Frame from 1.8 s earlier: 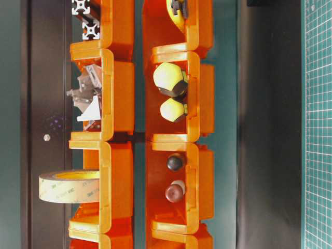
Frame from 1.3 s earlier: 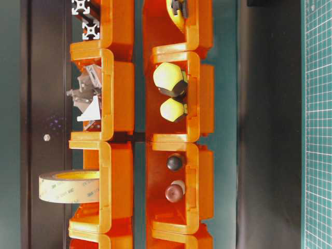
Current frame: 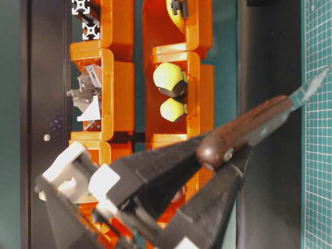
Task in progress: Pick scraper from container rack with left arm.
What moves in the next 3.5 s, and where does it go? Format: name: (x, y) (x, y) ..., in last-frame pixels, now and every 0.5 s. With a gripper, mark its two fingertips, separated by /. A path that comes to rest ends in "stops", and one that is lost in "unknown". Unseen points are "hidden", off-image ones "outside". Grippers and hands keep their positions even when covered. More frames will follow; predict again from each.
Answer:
wooden-handled scraper: (254, 125) (259, 126) (280, 135) (293, 144) (305, 127) (325, 86) (330, 89) (329, 89)
black two-finger gripper: (226, 130)/(251, 147) (223, 128)/(260, 147) (232, 133)/(290, 160) (268, 162)/(311, 184) (293, 212)/(312, 221) outside outside outside

